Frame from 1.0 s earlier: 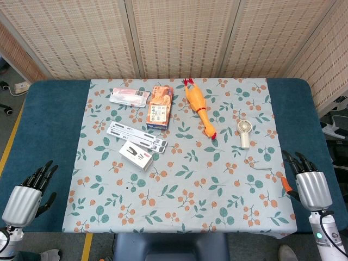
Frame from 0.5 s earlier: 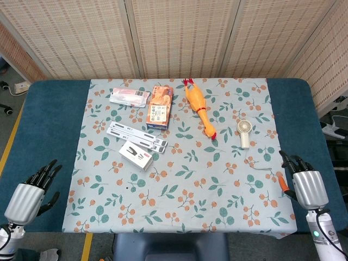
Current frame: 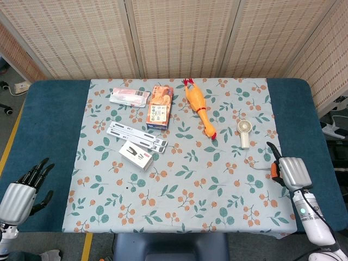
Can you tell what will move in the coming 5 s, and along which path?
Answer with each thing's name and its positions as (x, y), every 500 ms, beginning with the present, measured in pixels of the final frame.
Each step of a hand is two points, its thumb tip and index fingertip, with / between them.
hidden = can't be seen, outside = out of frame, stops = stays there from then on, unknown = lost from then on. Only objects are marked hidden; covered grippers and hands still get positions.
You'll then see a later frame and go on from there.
right robot hand: (273, 164)/(268, 142) (264, 155)/(259, 136) (261, 152)/(256, 134) (259, 151)/(255, 133) (256, 151)/(251, 135) (252, 150)/(247, 134) stops

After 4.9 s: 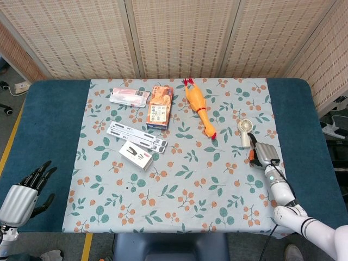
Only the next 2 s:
right robot hand: (252, 151)/(248, 133) (252, 150)/(249, 132) (251, 150)/(247, 132) (259, 150)/(253, 131) (285, 167)/(280, 147)

